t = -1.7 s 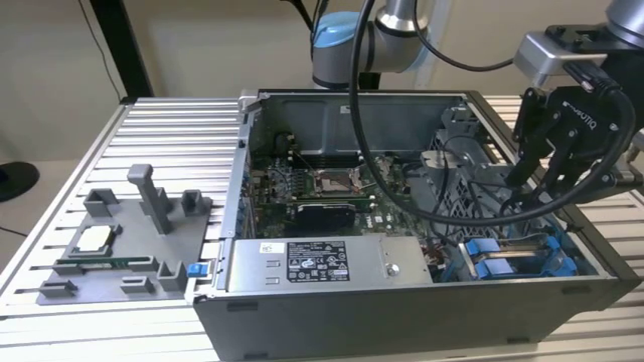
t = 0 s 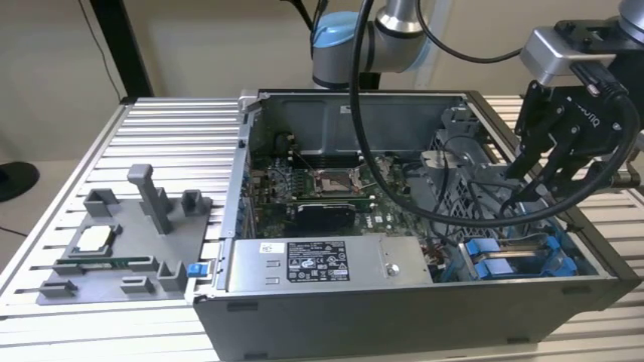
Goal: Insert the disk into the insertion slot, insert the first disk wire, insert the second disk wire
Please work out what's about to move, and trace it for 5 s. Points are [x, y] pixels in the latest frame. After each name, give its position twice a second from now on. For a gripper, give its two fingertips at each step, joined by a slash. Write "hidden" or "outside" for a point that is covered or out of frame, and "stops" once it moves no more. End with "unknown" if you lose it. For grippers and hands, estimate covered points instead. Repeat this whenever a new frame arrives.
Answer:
gripper: [510, 150]/[546, 212] [510, 150]/[546, 212] [510, 151]/[546, 212] [512, 153]/[548, 215] [510, 157]/[546, 219] [518, 195]/[518, 195] [518, 195]/[518, 195] [518, 195]/[518, 195] [518, 195]/[518, 195] [508, 160]/[544, 222] [510, 157]/[545, 219]

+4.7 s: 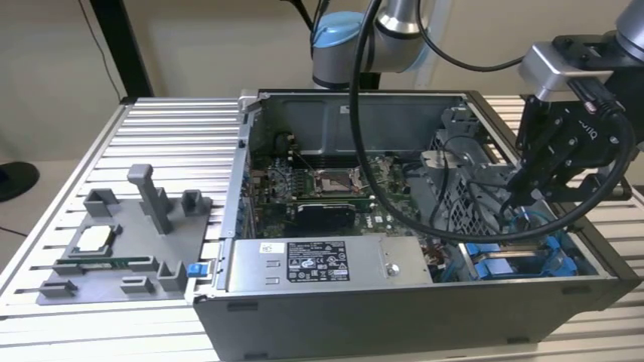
gripper: [509, 159]/[544, 221] [511, 155]/[547, 217] [513, 153]/[549, 215] [512, 156]/[548, 218] [515, 169]/[539, 211] [521, 193]/[521, 193] [522, 197]/[522, 197] [528, 205]/[528, 205] [534, 215]/[534, 215] [542, 226]/[542, 226] [546, 233]/[546, 233]

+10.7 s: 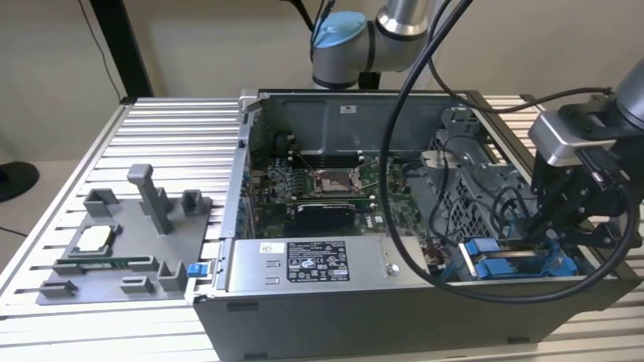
gripper: [536, 233]/[536, 233] [536, 234]/[536, 234] [534, 236]/[534, 236] [531, 239]/[531, 239] [531, 239]/[531, 239] [535, 234]/[535, 234] [544, 222]/[544, 222] [552, 217]/[552, 217] [566, 217]/[566, 217] [572, 218]/[572, 218] [579, 225]/[579, 225]

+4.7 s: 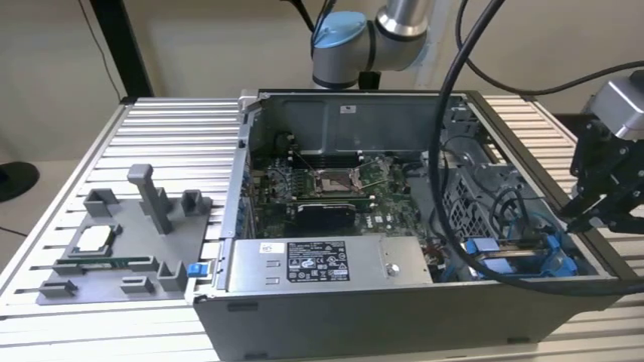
gripper: [574, 220]/[574, 220] [581, 227]/[581, 227] [582, 228]/[582, 228] [581, 228]/[581, 228] [581, 226]/[581, 226] [581, 221]/[581, 221] [574, 184]/[618, 253] [574, 186]/[617, 256] [569, 186]/[611, 256] [577, 224]/[577, 224] [576, 223]/[576, 223]

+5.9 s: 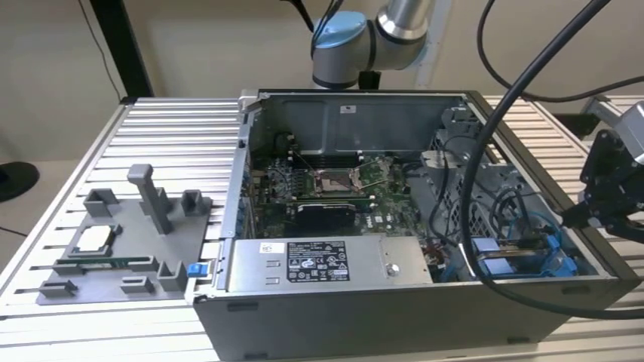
blue disk data cable: [537, 221] [536, 221] [535, 220] [534, 219] [533, 218] [531, 218] [529, 217] [527, 217] stops
gripper: [574, 218]/[574, 218] [575, 212]/[575, 212] [572, 206]/[572, 206] [566, 203]/[566, 203] [559, 199]/[559, 199] [551, 196]/[551, 196] [544, 194]/[544, 194] [538, 192]/[538, 192] stops

